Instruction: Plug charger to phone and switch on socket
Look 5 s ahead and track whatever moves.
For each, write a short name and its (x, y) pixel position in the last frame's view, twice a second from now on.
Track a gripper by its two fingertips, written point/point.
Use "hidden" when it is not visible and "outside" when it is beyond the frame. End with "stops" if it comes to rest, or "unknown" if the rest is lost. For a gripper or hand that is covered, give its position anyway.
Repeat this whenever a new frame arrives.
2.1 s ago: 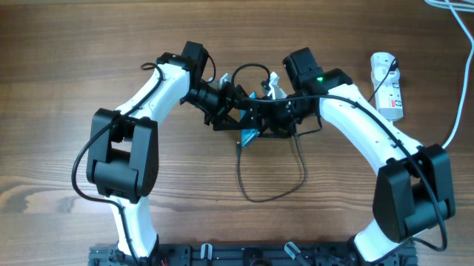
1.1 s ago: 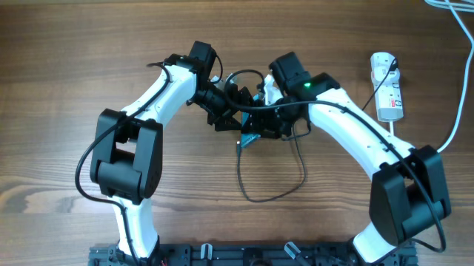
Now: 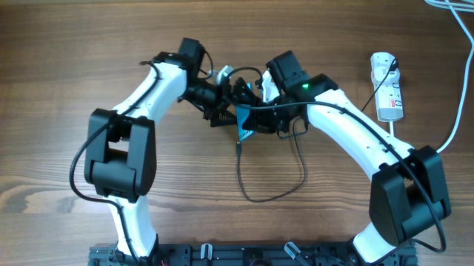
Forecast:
blue-screen Galaxy phone: (244, 112) (232, 90) (220, 80) (215, 73) (206, 68) (204, 66) (203, 65) (196, 75) (185, 95) (190, 118) (205, 131)
robot's left gripper: (242, 121)/(260, 104) (239, 97)/(241, 82) (231, 76)/(231, 72) (228, 70)/(228, 70) (217, 62)/(216, 63) (215, 61)/(215, 62) (215, 61)/(215, 61) (209, 68)/(209, 68) (188, 92)/(188, 91) (192, 122)/(192, 122) (208, 132)/(209, 132)
robot's right gripper: (244, 127)/(245, 127) (227, 108)/(228, 109) (218, 100)/(218, 100) (214, 97)/(214, 97) (208, 91)/(208, 91) (207, 91)/(207, 91) (207, 92)/(207, 92) (205, 85)/(218, 87) (236, 96)/(266, 105) (274, 96)/(309, 104) (274, 90)/(309, 97)

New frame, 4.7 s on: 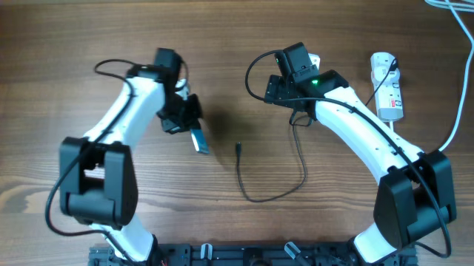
blue-screen Galaxy phone: (193, 127) (211, 132) (218, 136) (218, 137) (218, 138) (218, 133) (214, 115) (215, 114) (230, 128) (254, 154) (264, 166)
robot's left gripper: (197, 128)/(198, 128) (211, 133)/(212, 133) (217, 134)/(218, 134) (215, 134)/(220, 134) (217, 134)/(219, 134) (218, 136)/(219, 136) (220, 112)/(221, 112) (227, 111)/(227, 111) (247, 131)/(247, 130) (266, 157)/(266, 157) (277, 173)/(277, 173)
robot's right gripper: (274, 91)/(308, 98) (274, 90)/(309, 97) (274, 90)/(309, 97) (274, 90)/(309, 97) (274, 90)/(309, 97) (274, 90)/(308, 97) (274, 90)/(309, 97) (274, 90)/(309, 97) (276, 89)/(311, 96) (272, 89)/(306, 97) (299, 84)/(331, 99)

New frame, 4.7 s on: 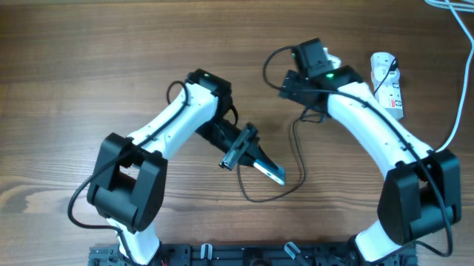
blue-screen Galaxy phone: (264, 166) (264, 167) (265, 168) (265, 168) (265, 168) (263, 159) (240, 139) (219, 115) (205, 105) (196, 108) (186, 112)
robot's left gripper: (275, 171)/(276, 170) (277, 173)/(277, 173) (277, 173)/(277, 173) (277, 173)/(277, 173) (277, 173)/(277, 173) (275, 162)/(275, 162) (245, 139)/(246, 139) (220, 111)/(220, 111) (205, 110)/(206, 110) (190, 110)/(190, 110) (190, 109)/(191, 109)
robot's right gripper: (291, 88)/(324, 102) (299, 84)/(331, 99) (299, 84)/(331, 99) (299, 84)/(331, 99) (299, 84)/(331, 99) (299, 84)/(331, 99) (299, 84)/(331, 99) (299, 84)/(331, 99) (296, 81)/(327, 98) (275, 89)/(283, 91) (231, 145)/(248, 144)

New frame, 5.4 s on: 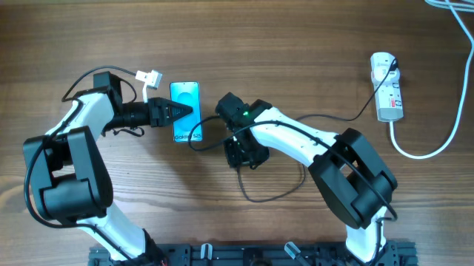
black charger cable: (298, 150) (317, 145) (313, 143) (314, 142) (314, 141) (315, 141) (317, 141) (313, 141) stops
robot's right gripper: (236, 167)/(246, 165) (278, 157)/(279, 157) (280, 145)/(295, 144) (285, 140)/(301, 141) (288, 139)/(295, 140) (288, 137)/(292, 137) (287, 136)/(288, 136) (281, 135)/(286, 135) (278, 140)/(290, 140) (278, 142)/(285, 142) (270, 140)/(271, 140)

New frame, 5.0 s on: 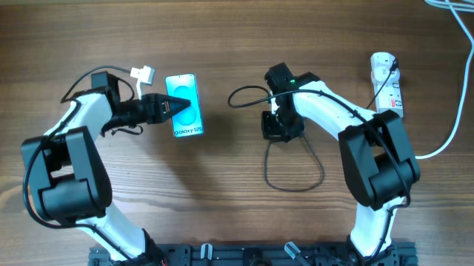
blue-screen Galaxy phone: (184, 105) (175, 102) (173, 100) (176, 99) (182, 100) (191, 102) (195, 103) (196, 103) (196, 102) (174, 98) (158, 96)
black charger cable: (311, 141) (300, 138) (291, 139) (283, 141) (279, 141) (277, 140) (277, 139) stops
robot's left gripper: (188, 102)/(188, 102) (177, 101)/(177, 101) (176, 94)/(176, 94) (177, 93)/(177, 93) (193, 98)/(193, 98) (197, 100)/(197, 100) (200, 101)/(200, 101) (200, 101)/(200, 100) (200, 99)/(200, 99) (180, 95)/(180, 95) (158, 93)/(158, 93)
robot's right gripper: (270, 140)/(271, 140) (250, 133)/(250, 133) (224, 146)/(224, 146) (205, 153)/(205, 153) (200, 154)/(200, 153) (201, 150)/(201, 150) (201, 150)/(201, 150) (202, 151)/(202, 151) (202, 151)/(202, 150) (192, 152)/(217, 140) (191, 153)/(219, 140)

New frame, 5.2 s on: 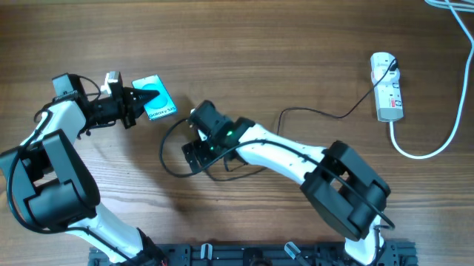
black charger cable: (278, 136) (278, 136) (286, 138) (293, 141) (305, 142) (306, 144) (302, 145) (302, 145) (302, 145) (304, 145) (307, 146)
robot's right gripper: (188, 158)/(217, 144) (205, 154)/(235, 140) (195, 150)/(224, 135) (217, 160)/(245, 142) (273, 154)/(303, 139) (268, 149)/(291, 146) (261, 138)/(294, 135) (259, 136)/(273, 136) (258, 152)/(272, 152) (265, 152)/(268, 153) (266, 152)/(266, 152)

